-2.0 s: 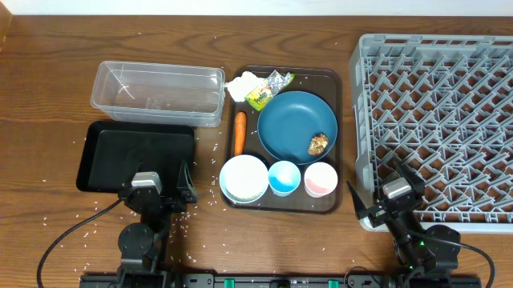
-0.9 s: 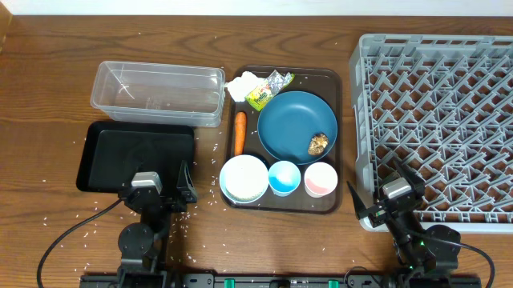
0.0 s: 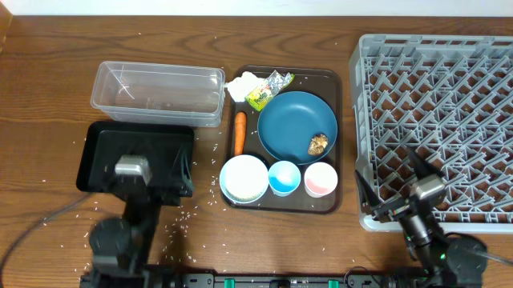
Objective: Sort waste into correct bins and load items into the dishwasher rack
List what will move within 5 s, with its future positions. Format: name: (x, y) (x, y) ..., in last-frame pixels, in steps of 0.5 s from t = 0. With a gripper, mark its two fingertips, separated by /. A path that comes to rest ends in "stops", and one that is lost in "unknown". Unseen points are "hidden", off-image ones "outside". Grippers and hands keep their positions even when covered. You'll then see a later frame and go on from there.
light blue cup: (284, 178) (284, 178) (284, 178) (284, 178) (283, 178) (279, 169) (278, 132) (317, 114) (324, 116) (377, 110) (507, 149)
left gripper: (117, 154)/(183, 150) (210, 96)/(210, 120) (247, 147)/(263, 149) (262, 164)/(280, 170) (264, 168)/(279, 172) (264, 164)/(271, 168) (261, 128)/(268, 131) (300, 105)/(303, 108) (302, 104)/(303, 108) (300, 98)/(301, 102) (297, 97)/(298, 101)
right gripper: (356, 170)/(409, 148) (370, 154)/(355, 122) (369, 131)/(351, 102) (387, 127)/(373, 101) (387, 130)/(374, 104) (388, 130)/(374, 104) (379, 127)/(369, 101) (340, 121)/(349, 90) (325, 131)/(338, 97) (374, 117)/(394, 97) (505, 149)/(511, 132)

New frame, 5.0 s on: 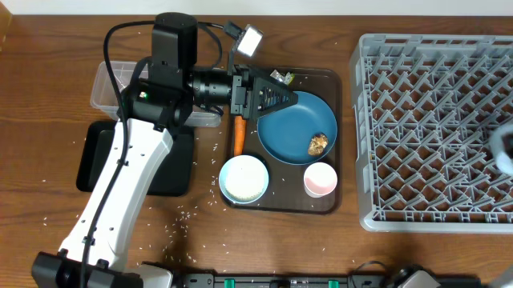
light blue cup: (507, 149) (509, 177) (504, 176) (503, 179) (503, 179) (503, 179) (503, 179) (503, 179) hidden hidden hidden
pink cup: (320, 179) (320, 179) (320, 179) (320, 179) (320, 179) (319, 182) (312, 176) (285, 97) (296, 110) (290, 115) (299, 101)
left gripper: (297, 97)/(298, 101) (297, 98)/(298, 102) (301, 104)/(301, 108) (302, 132)/(307, 132) (297, 174)/(310, 167) (305, 184)/(316, 178) (300, 169)/(306, 169) (265, 89)/(266, 93) (277, 98)/(279, 102) (273, 98)/(274, 102) (273, 93)/(274, 97)
right gripper: (505, 149)/(511, 132) outside (491, 163)/(510, 154) outside (507, 133)/(498, 106) (503, 134)/(491, 106) (493, 135)/(479, 106) (442, 137)/(420, 106) (317, 143)/(326, 99) (303, 148)/(315, 105) (312, 130)/(330, 97)

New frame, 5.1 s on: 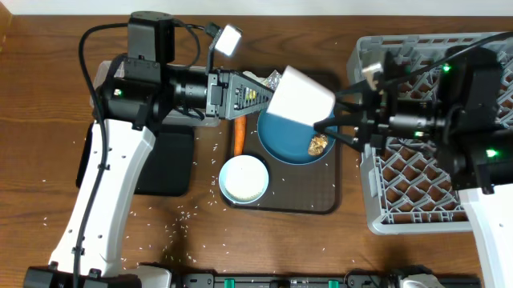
pink cup: (301, 98) (419, 90) (508, 112) hidden hidden hidden hidden hidden hidden hidden hidden
blue plate: (297, 127) (297, 127) (297, 127) (297, 127) (297, 127) (297, 127) (297, 127) (297, 127) (295, 126) (289, 123) (167, 140)
brown food scrap: (318, 144) (318, 144) (318, 144) (318, 144) (318, 144) (318, 144) (318, 144) (318, 144) (315, 143) (308, 141) (195, 150)
left gripper: (273, 92)/(274, 96) (268, 89)/(269, 93) (267, 89)/(268, 93) (267, 89)/(268, 93) (267, 88)/(268, 92) (265, 95)/(266, 102) (262, 111)/(265, 120) (260, 123)/(267, 127) (256, 128)/(266, 129) (250, 122)/(258, 123) (138, 122)/(145, 126)
right gripper: (314, 126)/(333, 95) (421, 114)/(437, 96) (505, 132)/(511, 112) outside outside outside (463, 122)/(459, 96) (450, 126)/(445, 100) (442, 128)/(436, 103) (441, 130)/(434, 105) (443, 125)/(437, 100)

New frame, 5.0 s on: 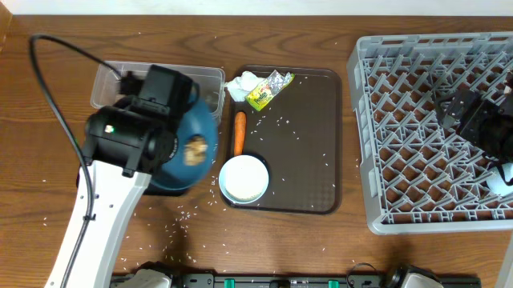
blue plate: (170, 141) (129, 133) (129, 130) (133, 132) (152, 138) (246, 115) (310, 98) (332, 94) (397, 85) (485, 77) hidden
brown food scrap: (195, 150) hidden hidden (175, 160) (183, 162) hidden hidden hidden hidden hidden hidden
left gripper: (141, 122)/(147, 125) (99, 134)/(102, 138) (99, 128)/(102, 132) (104, 126)/(107, 130) (117, 125)/(121, 129) (203, 111)/(208, 115) (262, 103)/(268, 107) (263, 109)/(274, 112) (263, 118)/(282, 120) (261, 124)/(281, 126) (260, 126)/(279, 128)
right gripper: (442, 126)/(437, 100) (443, 124)/(438, 99) (443, 124)/(438, 98) (444, 121)/(438, 95) (433, 117)/(427, 93) (376, 114)/(381, 101) (344, 106)/(352, 101) (371, 96)/(376, 91) (422, 98)/(427, 92) (468, 93)/(472, 87) (466, 90)/(471, 83)

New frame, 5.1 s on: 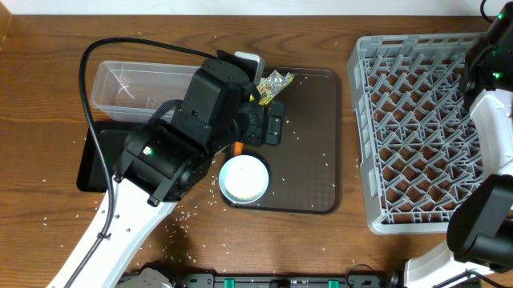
blue plate: hidden (491, 102) (483, 103) (475, 104) (460, 113) (452, 119) stops
yellow-green foil wrapper: (269, 90) (269, 90) (269, 90) (269, 90) (269, 90) (269, 90) (269, 90) (263, 90) (237, 91) (211, 93) (195, 97)
left gripper: (260, 126)/(278, 129) (260, 126)/(278, 129) (259, 128)/(277, 130) (258, 129)/(277, 131) (229, 124)/(248, 125) (231, 110)/(249, 112) (255, 97)/(272, 104) (264, 92)/(280, 99) (239, 90)/(252, 97) (215, 89)/(225, 94) (200, 89)/(211, 94)
right gripper: (465, 90)/(470, 82) (446, 88)/(452, 80) (431, 87)/(437, 77) (416, 86)/(422, 74) (363, 100)/(363, 82) (362, 103)/(362, 82) (379, 107)/(383, 87) (380, 119)/(384, 99) stops

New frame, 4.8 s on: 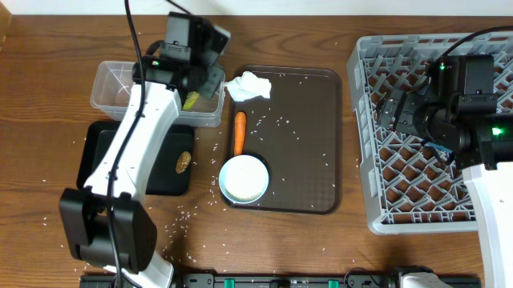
crumpled white napkin: (248, 86) (248, 86) (248, 86) hidden hidden (253, 105) hidden hidden (182, 102) stops
orange carrot: (240, 134) (240, 134) (240, 134) (240, 134) (240, 134) (240, 134) (240, 134) (240, 134) (240, 134) (247, 134) (256, 134)
left gripper: (200, 88)/(208, 92) (199, 90)/(214, 98) (228, 89)/(243, 97) (246, 89)/(264, 97) (255, 95)/(265, 100) (254, 101)/(262, 104) (236, 106)/(248, 109) (214, 110)/(232, 114) (233, 126)/(252, 131) (244, 131)/(261, 135) (251, 133)/(264, 136)

